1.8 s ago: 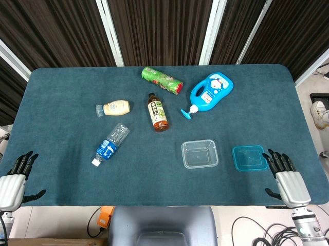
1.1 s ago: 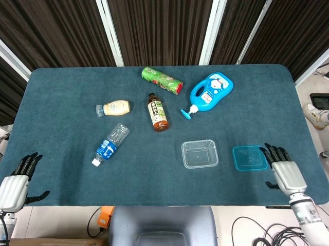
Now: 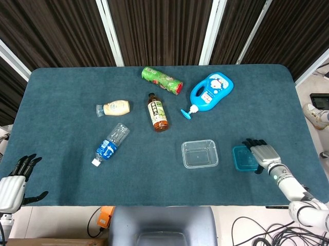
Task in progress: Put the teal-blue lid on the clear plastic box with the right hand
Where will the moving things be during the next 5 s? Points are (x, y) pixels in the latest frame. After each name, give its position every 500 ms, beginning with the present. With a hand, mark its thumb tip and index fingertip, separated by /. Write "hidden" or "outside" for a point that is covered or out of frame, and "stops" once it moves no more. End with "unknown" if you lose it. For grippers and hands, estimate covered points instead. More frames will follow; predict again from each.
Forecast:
teal-blue lid: (250, 158) (250, 158) (251, 155) (245, 152) (223, 152) (204, 153) (200, 154) stops
right robot hand: (254, 172)/(242, 142) (254, 173)/(242, 144) (255, 170)/(244, 141) (248, 168)/(238, 137) (228, 167)/(216, 137) (211, 167)/(197, 138) (207, 168)/(193, 140) (207, 168)/(194, 142) (208, 166)/(195, 140) (207, 165)/(194, 139) (202, 164)/(189, 147)

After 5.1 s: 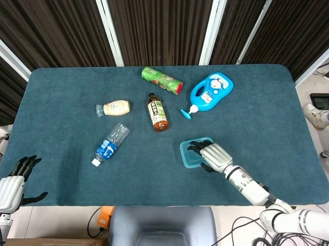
right robot hand: (201, 164)/(187, 149) (198, 166)/(185, 151) (198, 167)/(185, 152) (203, 167)/(189, 152) (206, 172)/(191, 157) (206, 180)/(190, 165) (205, 182)/(189, 168) (205, 182)/(189, 168) (207, 181)/(191, 167) (214, 179)/(199, 164) (216, 178)/(201, 163)

